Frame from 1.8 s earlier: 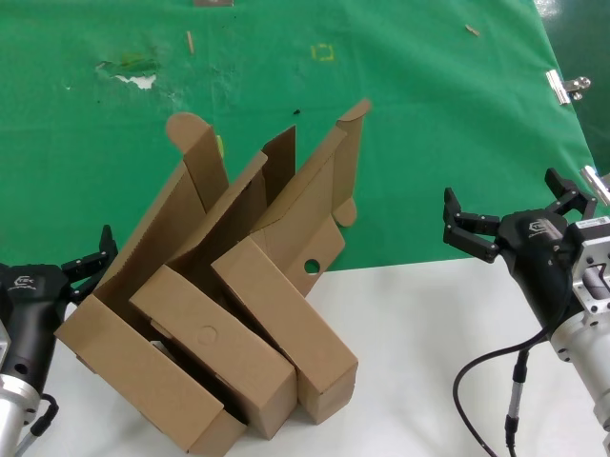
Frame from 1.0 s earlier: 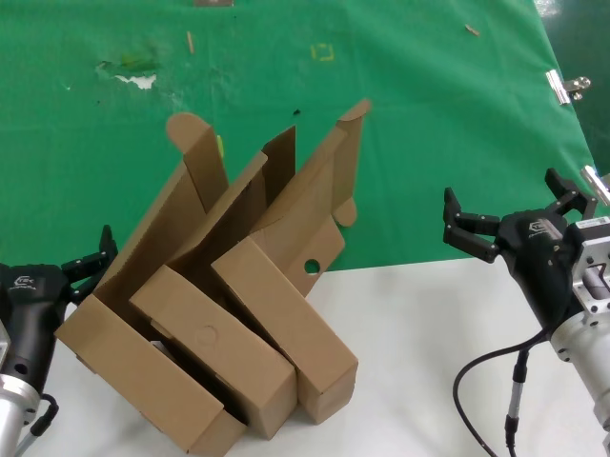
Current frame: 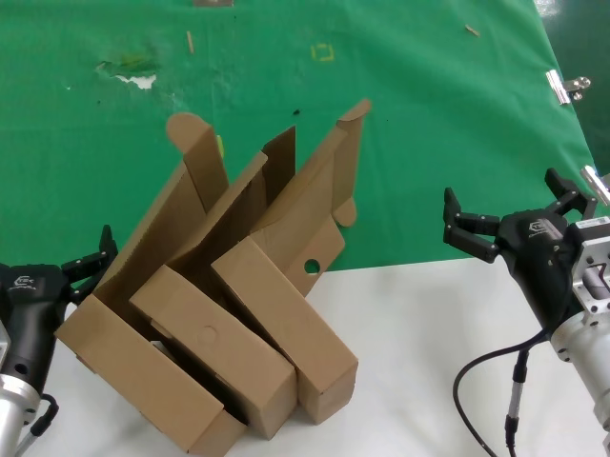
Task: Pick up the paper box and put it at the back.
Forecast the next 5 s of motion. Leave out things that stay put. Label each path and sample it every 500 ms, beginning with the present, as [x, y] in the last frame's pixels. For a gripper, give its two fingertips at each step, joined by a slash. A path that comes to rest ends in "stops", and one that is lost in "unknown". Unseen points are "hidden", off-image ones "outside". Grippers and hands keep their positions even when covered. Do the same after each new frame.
open brown cardboard box: [297, 271] [297, 271] [297, 271] [297, 271] [297, 271] [297, 271] [315, 260] [382, 222] [473, 170] [482, 145] [472, 127]
robot's left gripper: outside/[103, 232] outside/[103, 232] outside/[101, 231] [7, 227]/[90, 225] [30, 220]/[72, 219] [44, 218]/[60, 218] stops
robot's right gripper: [449, 193]/[549, 173] [449, 193]/[549, 173] [438, 216]/[534, 150] [443, 405]/[465, 297] outside/[391, 360] [344, 444]/[349, 352] [325, 414]/[329, 365] [332, 385]/[334, 369] [423, 280]/[424, 273] [509, 231]/[509, 225] [502, 243]/[501, 238]

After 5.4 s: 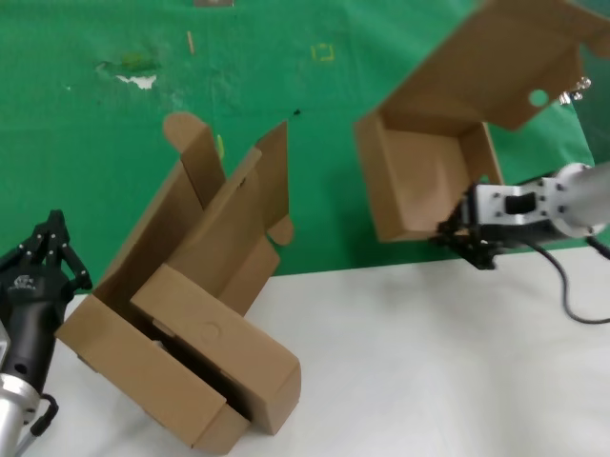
open brown cardboard box: [463, 112] [442, 110] [424, 115] [405, 127] [395, 146] [388, 159] stops
robot's left gripper: [49, 218]/[55, 218] [49, 218]/[55, 218] [49, 218]/[55, 218] [49, 218]/[55, 218] [49, 218]/[55, 218] [49, 218]/[55, 218] [49, 218]/[55, 218] [49, 218]/[55, 218] [49, 218]/[55, 218] [40, 219]/[63, 218] [24, 222]/[77, 221]
robot's right gripper: [434, 243]/[434, 238] [410, 239]/[410, 235] [415, 239]/[414, 234] [422, 252]/[421, 248] [409, 260]/[409, 255] [405, 263]/[404, 251] [369, 252]/[367, 219] [411, 263]/[407, 191] [456, 189]/[480, 87] [419, 183]/[462, 81] [398, 173]/[461, 83]

